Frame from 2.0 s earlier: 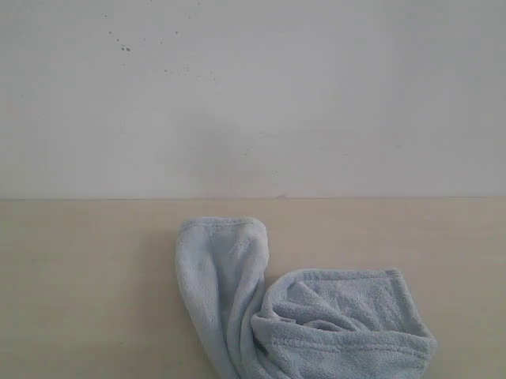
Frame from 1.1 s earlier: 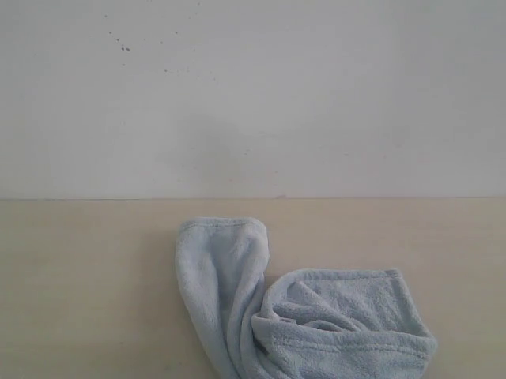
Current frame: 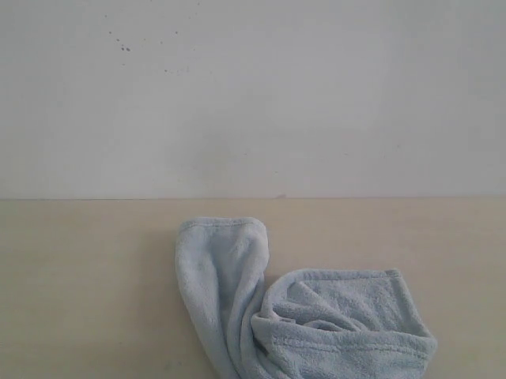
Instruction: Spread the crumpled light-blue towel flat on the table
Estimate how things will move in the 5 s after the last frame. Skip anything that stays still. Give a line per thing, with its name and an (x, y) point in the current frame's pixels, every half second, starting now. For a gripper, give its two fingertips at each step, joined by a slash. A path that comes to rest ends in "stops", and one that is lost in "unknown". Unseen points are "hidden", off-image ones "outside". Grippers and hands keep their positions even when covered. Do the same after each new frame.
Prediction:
light-blue towel: (299, 306) (299, 306) (299, 306) (299, 306) (299, 306) (299, 306) (299, 306) (300, 308) (305, 313) (316, 320) (313, 340)
robot's left gripper: outside outside outside outside (85, 300)/(88, 300) (151, 322)/(153, 323) (208, 336)/(210, 335) (212, 329)/(214, 329) (176, 297)/(178, 299) (106, 207)/(109, 209) (183, 298)/(188, 319)
robot's right gripper: outside outside (478, 336)/(479, 335) (352, 287)/(352, 287) (316, 310)/(316, 310) (283, 326)/(305, 311) (254, 341)/(273, 320) (278, 348)/(295, 329) (293, 321)/(293, 320) (327, 259)/(327, 258) outside

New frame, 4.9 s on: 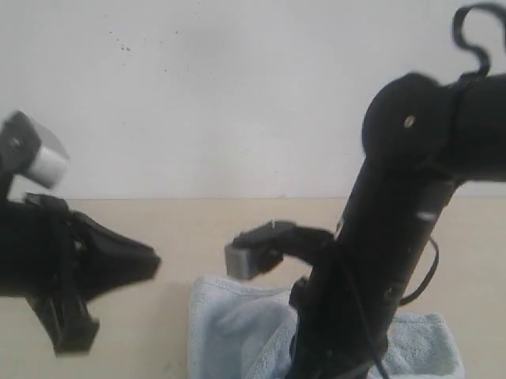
light-blue towel: (313, 340) (313, 341) (313, 341) (313, 341) (313, 341) (313, 341) (316, 340) (354, 332) (349, 332) stops
robot's left gripper: (156, 263)/(160, 271) (247, 323)/outside (246, 328)/outside (206, 211)/(227, 254) (190, 215)/(218, 248) (189, 215)/(217, 247) (183, 208)/(212, 239) (201, 228)/(224, 267) (203, 232)/(225, 272) (207, 231)/(229, 269) (212, 232)/(234, 270)
robot's right gripper: outside outside outside (416, 293)/(449, 270) (415, 335)/(449, 338) (413, 320)/(445, 323) (424, 329)/(426, 329) outside outside (480, 243)/outside (410, 296)/(446, 307)

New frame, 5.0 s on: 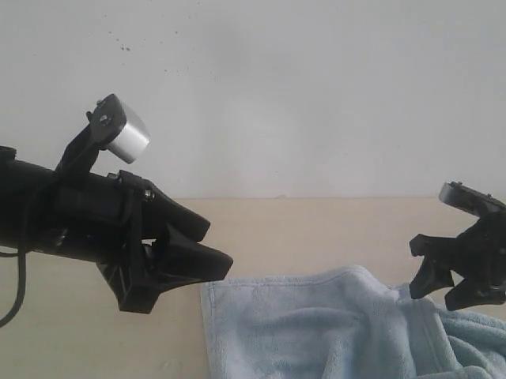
light-blue towel: (346, 332) (346, 332) (346, 333) (346, 333) (346, 333) (346, 333) (345, 332) (327, 330) (271, 340) (248, 344) (254, 344)
robot's left gripper: (212, 233)/(234, 271) (217, 222)/(239, 261) (217, 221)/(239, 260) (260, 245)/(282, 289) (308, 306)/(338, 347) (301, 249)/(344, 272) (332, 295)/(365, 326) (203, 220)/(206, 223) (37, 275)/(40, 279) (20, 262)/(24, 266) (66, 260)/(69, 264)
robot's right gripper: (410, 293)/(446, 305) (369, 297)/(369, 298) (321, 375)/(337, 373) (348, 310)/(378, 302) (436, 269)/(471, 254) (450, 260)/(488, 249) (445, 258)/(483, 252) (435, 270)/(472, 265) (475, 311)/outside outside outside

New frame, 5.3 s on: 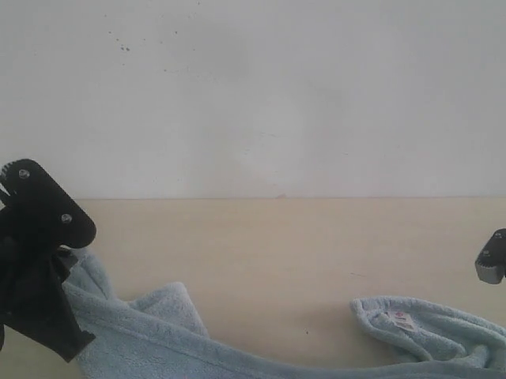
light-blue towel: (257, 344) (259, 344) (265, 314) (255, 240) (256, 253) (265, 297) (291, 297) (389, 343) (443, 347) stops
robot's left gripper: (66, 260)/(69, 264) (69, 256)/(72, 259) (40, 240)/(43, 243) outside outside outside outside outside (76, 260)/(79, 263) outside outside
robot's right gripper: outside outside outside outside outside outside outside outside (479, 261)/(479, 261) (478, 261)/(478, 261) (467, 264)/(467, 264)

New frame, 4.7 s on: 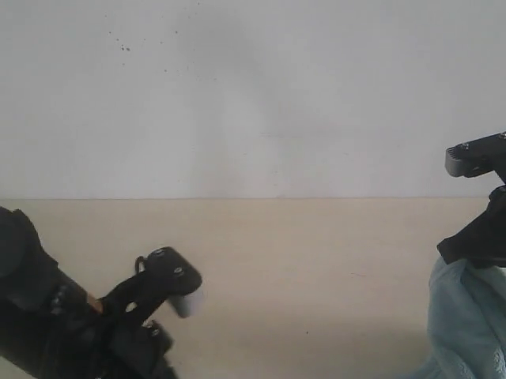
light-blue towel: (443, 347) (442, 346) (440, 345) (440, 344) (440, 344) (440, 344) (440, 344) (420, 342) (303, 298) (280, 296) (284, 306)
robot's left gripper: outside (76, 371)/outside outside outside outside outside outside outside outside outside outside
robot's right gripper: (474, 262)/(474, 262) (467, 267)/(467, 267) (460, 266)/(460, 266) (457, 264)/(457, 264) (454, 262)/(455, 262) (451, 262)/(452, 262) (451, 261)/(451, 261) (451, 260)/(451, 260) outside outside outside

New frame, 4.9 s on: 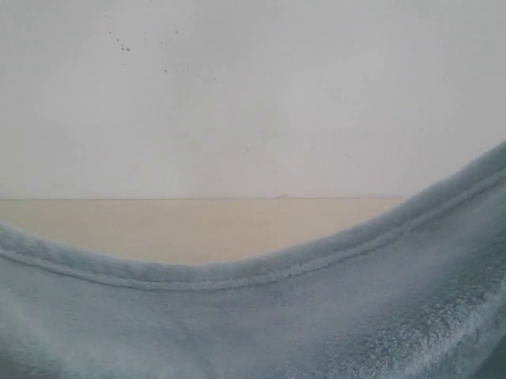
light-blue towel: (285, 308) (282, 296) (284, 299) (295, 307) (312, 299) (306, 302) (298, 306) (289, 310) (285, 312) stops
robot's left gripper: outside (32, 219)/(35, 224) (60, 224)/(63, 227) (30, 185)/(82, 232) (117, 228)/(121, 230) (132, 324)/(134, 327) (127, 330)/(129, 332) (123, 325)/(125, 327) (121, 326)/(123, 328) (78, 329)/(80, 330) (122, 281)/(124, 282)
robot's right gripper: outside (490, 187)/(491, 187) (469, 197)/(472, 196) (442, 193)/(484, 183) (462, 167)/outside (453, 173)/(497, 161) (446, 195)/(487, 183) (441, 220)/(491, 204) (495, 203)/outside outside outside

